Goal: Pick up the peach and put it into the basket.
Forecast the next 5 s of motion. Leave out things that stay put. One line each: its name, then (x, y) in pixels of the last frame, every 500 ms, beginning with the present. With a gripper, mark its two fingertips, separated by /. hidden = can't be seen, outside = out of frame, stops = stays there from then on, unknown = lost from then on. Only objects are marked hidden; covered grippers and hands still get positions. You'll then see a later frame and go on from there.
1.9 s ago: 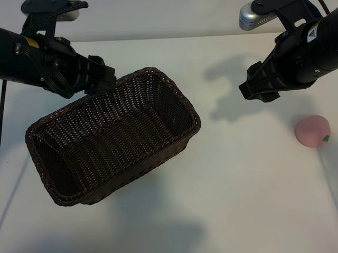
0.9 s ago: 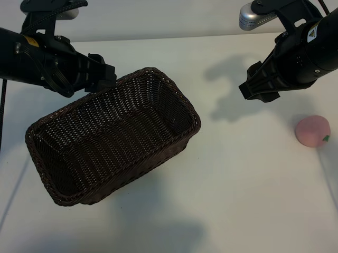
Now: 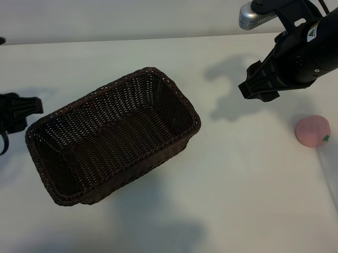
dark brown wicker basket: (113, 137) (113, 137) (113, 137) (114, 137) (117, 138) (127, 146) (126, 147) (120, 141) (128, 127) (133, 114) (139, 87)
left gripper: (18, 132)/(22, 128) (25, 159)/(31, 149) (46, 173)/(64, 157) (50, 175)/(66, 164) (54, 176)/(67, 168) (58, 172)/(65, 168) (53, 160)/(59, 157) (43, 139)/(50, 137) (49, 124)/(55, 123) (52, 113)/(58, 112) (59, 89)/(66, 87)
right gripper: (264, 100)/(268, 101) (265, 101)/(269, 103) (266, 104)/(270, 106) (267, 105)/(271, 107) stops

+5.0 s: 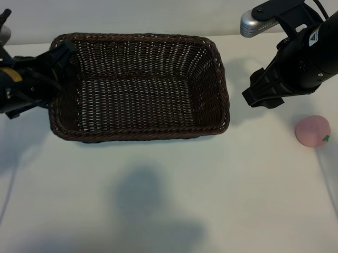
dark brown wicker basket: (139, 87) (164, 87) (179, 95) (181, 101) (184, 103) (184, 105) stops
left gripper: (59, 89)/(66, 87) (90, 92)/(96, 91) (109, 99)/(115, 98) (111, 105)/(118, 104) (111, 105)/(121, 104) (87, 81)/(93, 79) (48, 68)/(52, 65) (14, 70)/(18, 66) outside outside outside

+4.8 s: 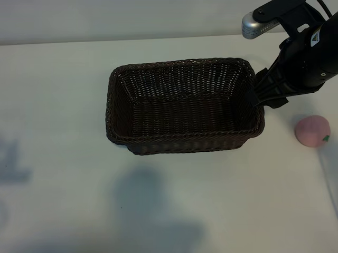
pink peach: (313, 131) (313, 131) (313, 131) (313, 131) (313, 131) (313, 131) (313, 131) (314, 130) (322, 112) (302, 88) (249, 86)
right gripper: (273, 106)/(277, 108) (273, 105)/(278, 106) (274, 103)/(279, 105) (278, 102)/(284, 104) (293, 105)/(307, 105) (308, 108)/(330, 106) (306, 119)/(335, 116) (311, 127)/(330, 124) (326, 109)/(334, 106) (306, 84)/(313, 81) (252, 81)/(261, 77)

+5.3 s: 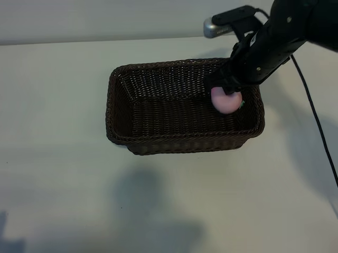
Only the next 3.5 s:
pink peach: (227, 99) (220, 112) stops
right gripper: (228, 94)/(237, 91) (225, 89)/(247, 84) (261, 52)/(280, 49) outside outside outside outside outside

